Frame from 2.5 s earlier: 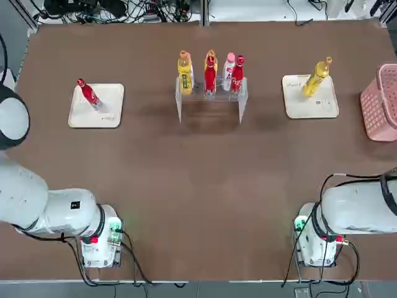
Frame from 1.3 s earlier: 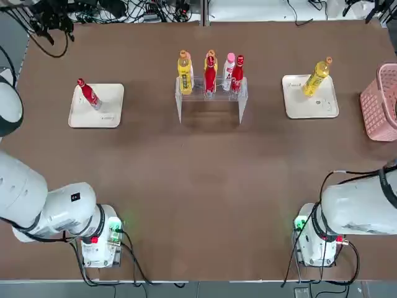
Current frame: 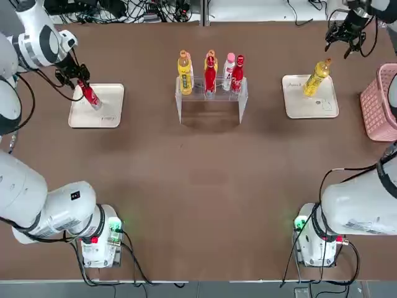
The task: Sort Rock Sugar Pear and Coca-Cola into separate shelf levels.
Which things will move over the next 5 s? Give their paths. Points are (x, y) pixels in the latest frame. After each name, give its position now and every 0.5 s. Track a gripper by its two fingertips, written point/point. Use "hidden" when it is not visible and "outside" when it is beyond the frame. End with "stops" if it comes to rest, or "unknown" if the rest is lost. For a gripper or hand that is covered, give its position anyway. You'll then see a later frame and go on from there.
red Coca-Cola bottle: (91, 96) (91, 96) (89, 94) (95, 69) (118, 62) (145, 59) (171, 61) (184, 73) (182, 72) (183, 75) (183, 77)
yellow pear drink bottle: (316, 78) (316, 78) (316, 78) (316, 78) (316, 78) (316, 78) (316, 78) (317, 78) (319, 61) (304, 40) (283, 33)
left gripper: (73, 88)/(87, 84) (77, 88)/(87, 84) (78, 84)/(86, 81) (83, 56)/(91, 54) (107, 48)/(116, 45) (135, 43)/(145, 41) (161, 43)/(171, 42) (176, 55)/(186, 53) (176, 56)/(185, 55) (176, 60)/(187, 59) outside
right gripper: (326, 51)/(345, 58) (321, 53)/(341, 60) (321, 59)/(338, 66) (321, 62)/(336, 68) (322, 63)/(334, 68) (323, 64)/(332, 67) (323, 64)/(331, 67) (324, 63)/(331, 66) (327, 44)/(334, 47) (312, 20)/(320, 23) (290, 12)/(298, 15)

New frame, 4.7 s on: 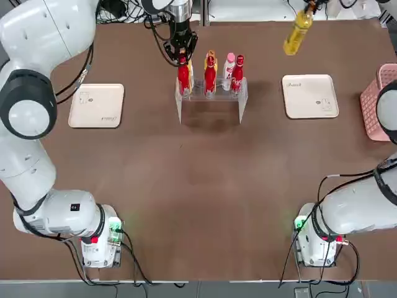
yellow pear drink bottle: (298, 32) (273, 34) (248, 35) (246, 40) (245, 47) (244, 56) (240, 64) (237, 70) stops
right gripper: (306, 11)/(314, 13) (279, 13)/(287, 16) (252, 16)/(261, 19) (250, 20)/(258, 23) (248, 27)/(256, 30) (245, 37)/(253, 40) (241, 46)/(249, 49) (238, 51)/(246, 55) (236, 50)/(246, 55) (254, 30)/(268, 36) (277, 6)/(296, 14)

